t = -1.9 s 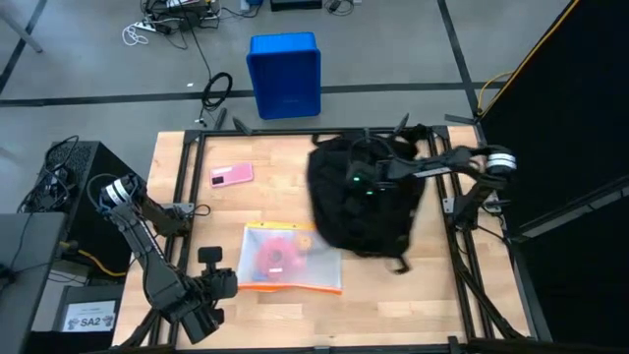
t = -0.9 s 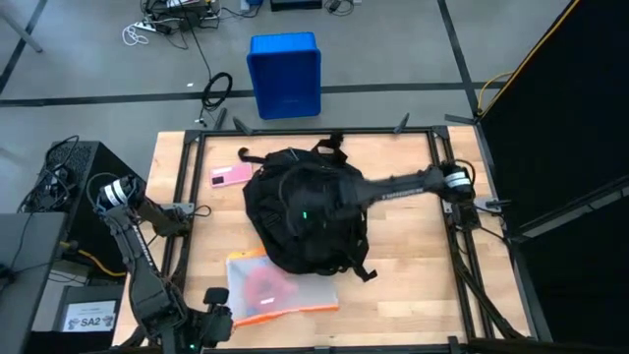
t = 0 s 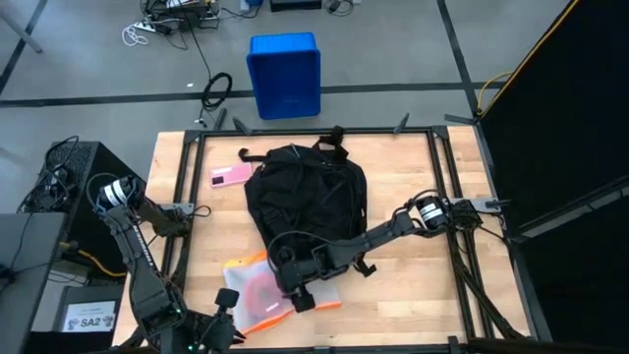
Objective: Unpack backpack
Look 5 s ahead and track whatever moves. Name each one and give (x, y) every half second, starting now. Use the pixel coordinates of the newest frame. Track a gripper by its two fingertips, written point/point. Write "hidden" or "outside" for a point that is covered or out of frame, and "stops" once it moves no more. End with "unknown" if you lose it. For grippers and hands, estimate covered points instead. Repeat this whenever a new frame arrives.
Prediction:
translucent zip pouch with orange edges: (279, 289) (278, 298) (279, 306) (281, 310) (276, 311) (274, 308) (275, 306) (276, 305) (278, 305) (282, 305) (288, 305)
robot's left gripper: (245, 340)/(245, 340) (245, 341)/(245, 341) (245, 339)/(245, 339) (246, 331)/(246, 331) (259, 335)/(259, 336) (259, 328)/(256, 340) (228, 326)/(228, 336) (224, 317)/(225, 327) (230, 315)/(230, 325) (237, 312)/(238, 321) (250, 302)/(250, 310)
robot's right gripper: (288, 298)/(282, 277) (288, 295)/(288, 295) (271, 301)/(271, 301) (286, 295)/(286, 295) (309, 315)/(301, 301) (313, 311)/(304, 291) (337, 293)/(331, 273) (352, 300)/(347, 282) (367, 282)/(372, 268) (360, 306)/(358, 295) (340, 297)/(339, 285)

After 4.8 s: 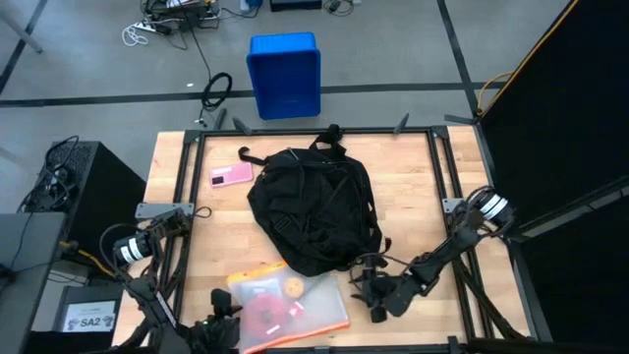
translucent zip pouch with orange edges: (286, 305) (292, 305) (290, 305) (287, 305) (284, 305) (283, 305) (283, 304) (286, 297) (288, 279) (290, 262) (315, 230)
robot's left gripper: (244, 306)/(243, 315) (260, 297)/(260, 305) (252, 300)/(253, 308) (240, 307)/(241, 315) (243, 312)/(241, 328) (244, 312)/(237, 332) (261, 299)/(258, 315) (268, 297)/(268, 307) (282, 311)/(282, 311) (297, 276)/(297, 276) (314, 190)/(314, 190)
robot's right gripper: (350, 294)/(349, 283) (333, 300)/(331, 289) (330, 297)/(329, 286) (329, 295)/(328, 284) (328, 291)/(327, 282) (328, 290)/(327, 281) (326, 289)/(326, 280) (325, 294)/(324, 286) (315, 324)/(312, 316) (305, 302)/(303, 294) (318, 211)/(320, 204)

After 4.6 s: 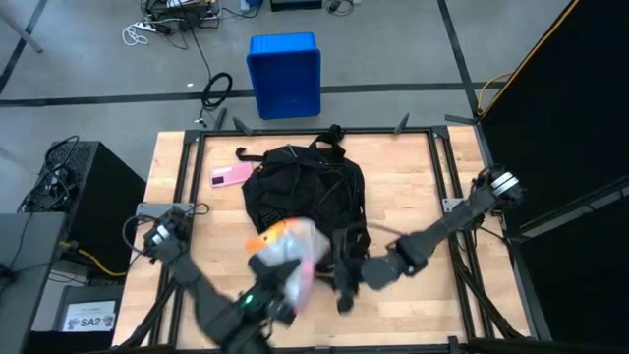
black backpack: (307, 206) (308, 208) (310, 208) (312, 208) (316, 208) (320, 208) (320, 207) (322, 207) stops
translucent zip pouch with orange edges: (291, 259) (321, 223) (344, 193) (332, 185) (333, 193) (334, 201) (333, 200) (335, 190) (338, 188) (341, 189) (333, 189)
robot's left gripper: (301, 261)/(301, 261) (312, 176)/(312, 176) (340, 172)/(340, 172) (306, 162)/(306, 162) (329, 179)/(329, 179) (338, 205)/(338, 207) (351, 190)/(346, 207) (323, 175)/(318, 195) (323, 176)/(319, 195) (327, 185)/(325, 197) (299, 181)/(300, 189)
robot's right gripper: (306, 276)/(306, 268) (325, 199)/(327, 192) (352, 176)/(354, 169) (360, 199)/(360, 193) (350, 214)/(350, 208) (360, 210)/(361, 201) (351, 206)/(350, 194) (345, 184)/(347, 177) (367, 165)/(370, 159) (371, 160)/(375, 154) (332, 197)/(332, 189)

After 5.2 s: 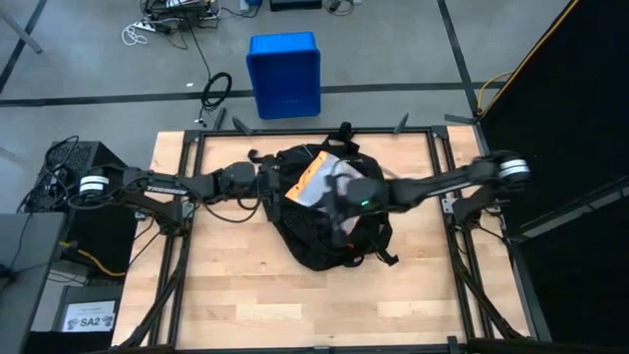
black backpack: (326, 206) (331, 204) (340, 202) (340, 202) (338, 202) (337, 202) (337, 202) (336, 203) (335, 204) (331, 212) (331, 212)
translucent zip pouch with orange edges: (328, 189) (345, 187) (360, 186) (362, 187) (361, 188) (360, 188) (359, 189) (357, 190) (356, 191) (354, 198) (354, 198)
robot's left gripper: (299, 183)/(300, 190) (303, 189)/(303, 196) (304, 191)/(303, 198) (313, 194)/(313, 201) (332, 207)/(329, 213) (330, 187)/(328, 193) (321, 188)/(320, 194) (317, 196)/(315, 201) (317, 185)/(316, 190) (308, 204)/(306, 209) (308, 209)/(306, 213)
robot's right gripper: (309, 217)/(308, 209) (328, 178)/(330, 170) (354, 164)/(356, 157) (368, 169)/(371, 162) (367, 173)/(370, 167) (366, 173)/(368, 168) (363, 175)/(365, 169) (360, 176)/(363, 170) stops

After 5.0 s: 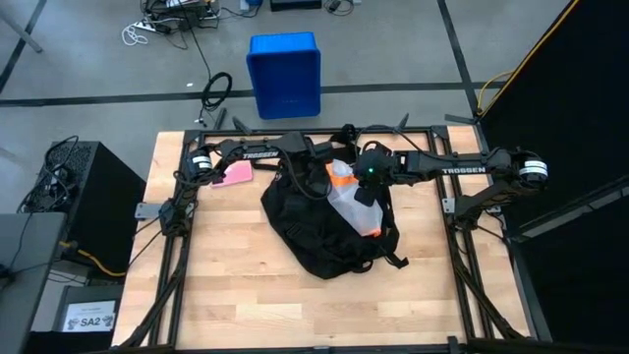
black backpack: (331, 212) (331, 212) (331, 212) (331, 212) (331, 213) (331, 214) (330, 215) (321, 216) (311, 217) (311, 221) (319, 219)
translucent zip pouch with orange edges: (354, 198) (354, 198) (354, 198) (354, 198) (354, 198) (354, 199) (354, 199) (344, 203) (331, 206) (327, 210) (336, 204)
robot's left gripper: (308, 209)/(306, 213) (311, 199)/(309, 204) (312, 206)/(310, 211) (312, 199)/(310, 204) (311, 206)/(309, 211) (307, 213)/(305, 218) (308, 220)/(307, 221) (289, 214)/(289, 214) (269, 213)/(269, 213) (277, 221)/(277, 221) (268, 241)/(268, 241)
robot's right gripper: (357, 178)/(360, 172) (357, 178)/(359, 172) (357, 178)/(359, 172) (356, 179)/(358, 173) (356, 179)/(358, 173) (356, 179)/(358, 173) (355, 178)/(357, 172) (359, 180)/(361, 175) (353, 186)/(355, 180) (315, 196)/(315, 195) (324, 211)/(324, 211)

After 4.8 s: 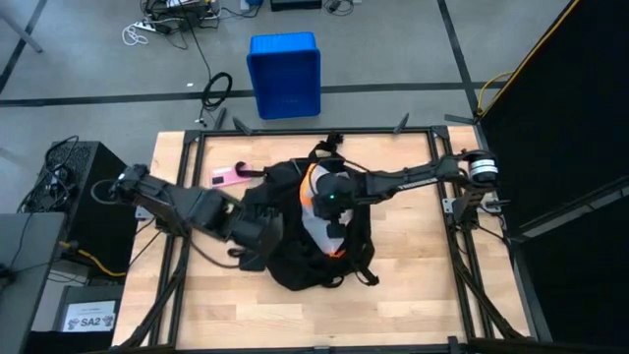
black backpack: (313, 222) (328, 214) (332, 220) (334, 222) (333, 223) (332, 223) (331, 223) (336, 221) (344, 218) stops
translucent zip pouch with orange edges: (327, 211) (348, 194) (351, 201) (353, 204) (353, 205) (352, 206) (351, 206) (356, 202) (365, 197) stops
robot's left gripper: (274, 230)/(274, 230) (260, 263)/(260, 263) (266, 270)/(266, 270) (267, 242)/(267, 245) (281, 216)/(285, 229) (317, 219)/(320, 231) (317, 210)/(322, 220) (308, 220)/(308, 220) (294, 221)/(294, 221) (255, 189)/(255, 189) (248, 168)/(252, 176)
robot's right gripper: (316, 213)/(316, 213) (342, 200)/(342, 200) (345, 216)/(345, 216) (349, 222)/(349, 222) (347, 224)/(347, 224) (344, 222)/(344, 222) (342, 222)/(342, 222) (353, 215)/(353, 215) (357, 210)/(357, 210) (352, 212)/(352, 212) (346, 212)/(346, 212)

